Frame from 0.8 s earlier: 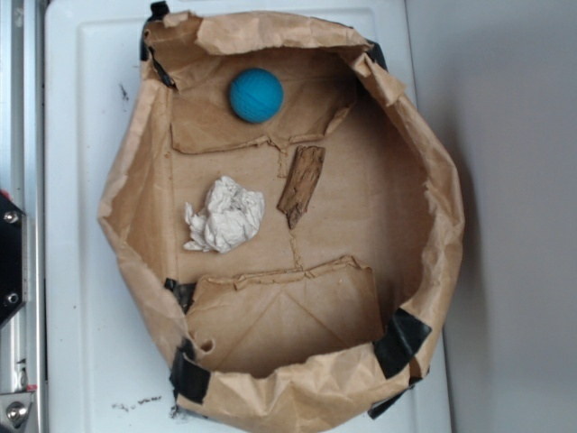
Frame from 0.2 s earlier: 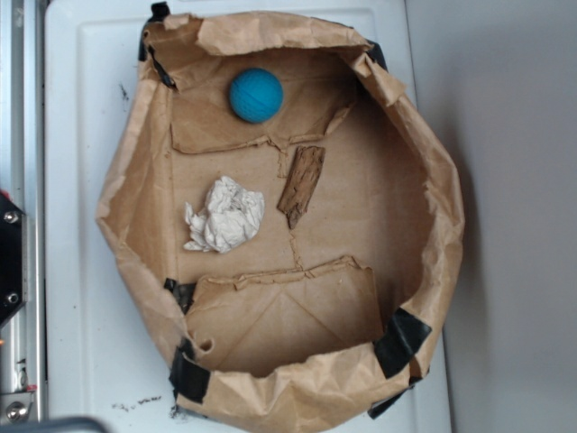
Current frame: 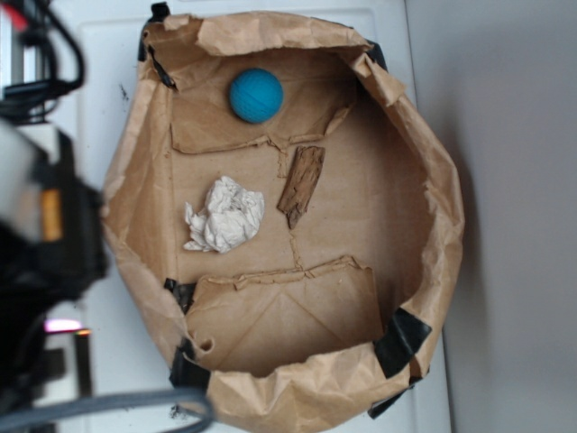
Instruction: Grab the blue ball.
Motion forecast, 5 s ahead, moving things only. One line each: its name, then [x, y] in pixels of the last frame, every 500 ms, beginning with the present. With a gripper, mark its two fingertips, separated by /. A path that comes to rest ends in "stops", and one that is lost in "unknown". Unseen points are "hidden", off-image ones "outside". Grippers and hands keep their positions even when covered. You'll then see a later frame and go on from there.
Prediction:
black robot gripper: [23, 180]/[41, 334] [197, 164]/[243, 303] [304, 159]/[370, 287] [307, 173]/[381, 295] [311, 188]/[392, 302] [295, 176]/[371, 284] [267, 152]/[331, 255] [215, 113]/[264, 222] [221, 95]/[254, 207] [248, 87]/[286, 196] [276, 80]/[318, 185]

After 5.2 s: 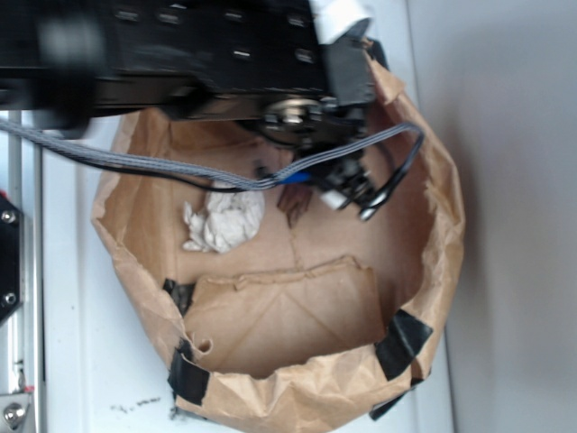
blue ball: hidden hidden hidden [258, 95] [270, 95] [269, 105] hidden hidden hidden hidden hidden
brown piece of wood: [301, 185] [301, 185] [301, 185] [299, 189] [286, 211] [281, 215] stops
black robot gripper: [287, 77]/[331, 180] [270, 77]/[314, 169] [252, 77]/[298, 158] [251, 96]/[307, 154] [252, 101]/[311, 158] [245, 111]/[296, 169] [230, 77]/[279, 158] [234, 81]/[288, 144] [240, 82]/[295, 132] [245, 81]/[294, 132] [234, 81]/[284, 149]

